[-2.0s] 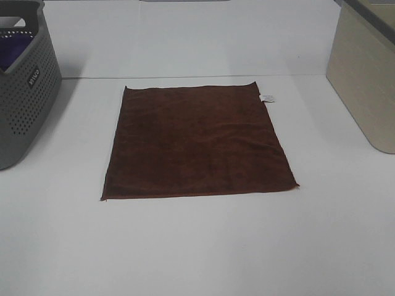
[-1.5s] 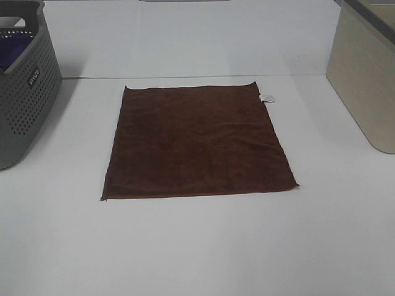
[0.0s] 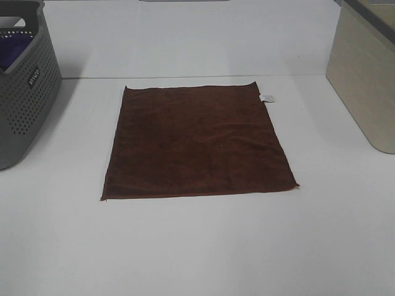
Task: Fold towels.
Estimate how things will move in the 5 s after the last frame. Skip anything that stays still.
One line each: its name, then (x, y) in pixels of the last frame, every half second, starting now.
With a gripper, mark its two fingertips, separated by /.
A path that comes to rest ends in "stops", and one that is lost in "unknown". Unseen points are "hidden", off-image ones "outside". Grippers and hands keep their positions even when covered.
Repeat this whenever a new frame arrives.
left gripper: outside outside outside outside outside outside (33, 155)/(0, 182) (50, 154)/(17, 181) (76, 152)/(45, 178) (103, 150)/(74, 176) (126, 158)/(100, 185)
right gripper: outside outside outside outside outside outside (342, 137)/(393, 152) (335, 138)/(382, 153) (324, 141)/(364, 156) (312, 143)/(346, 159) (297, 159)/(325, 178)

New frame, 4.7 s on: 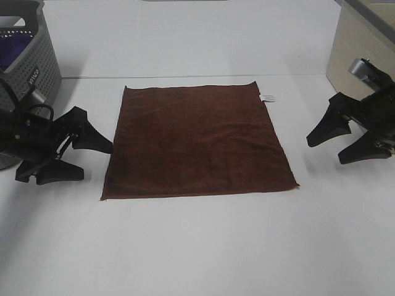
brown towel: (197, 143) (197, 142) (196, 140) (198, 138) (196, 166) (198, 153) (199, 139) (198, 141) (198, 142) (198, 142) (194, 142)
left gripper: (112, 149)/(83, 175) (131, 162)/(110, 184) (146, 175)/(139, 179) (134, 179)/(128, 184) (114, 221)/(104, 227) (122, 169)/(115, 174) (131, 118)/(127, 121) (140, 122)/(135, 125) (151, 118)/(125, 126) (138, 120)/(109, 132) (126, 122)/(99, 135)
right gripper: (309, 144)/(340, 160) (288, 163)/(310, 179) (260, 175)/(264, 183) (273, 170)/(277, 177) (288, 207)/(294, 215) (278, 153)/(283, 158) (268, 99)/(272, 102) (259, 109)/(264, 113) (249, 112)/(272, 121) (256, 111)/(286, 123) (260, 111)/(295, 125)

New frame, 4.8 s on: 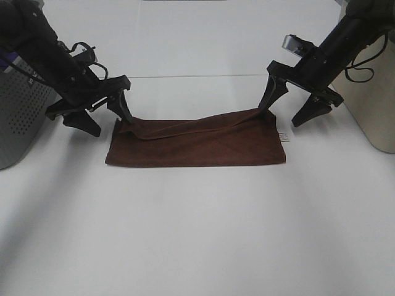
brown towel: (198, 142) (187, 142) (176, 141) (170, 141) (186, 137) (194, 135) stops
left gripper: (130, 121)/(99, 135) (120, 124)/(99, 134) (110, 128)/(99, 133) (115, 128)/(111, 129) (177, 115)/(174, 116) (224, 106)/(201, 116) (209, 83)/(172, 97) (173, 59)/(133, 71) (157, 59)/(116, 72) (142, 52)/(101, 64) outside
right gripper: (260, 111)/(294, 125) (261, 111)/(296, 125) (262, 112)/(297, 125) (264, 112)/(298, 125) (264, 112)/(298, 125) (261, 110)/(295, 124) (233, 92)/(262, 112) (203, 75)/(227, 102) (215, 100)/(241, 120) (227, 111)/(254, 125) (265, 88)/(302, 98)

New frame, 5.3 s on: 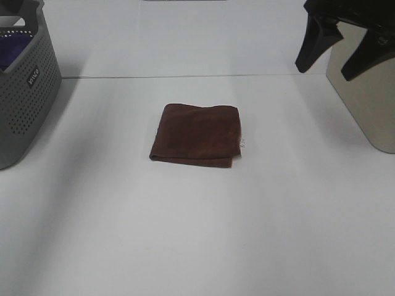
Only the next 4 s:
right gripper: (301, 70)/(346, 79) (353, 179)/(394, 188) outside outside outside outside outside outside outside

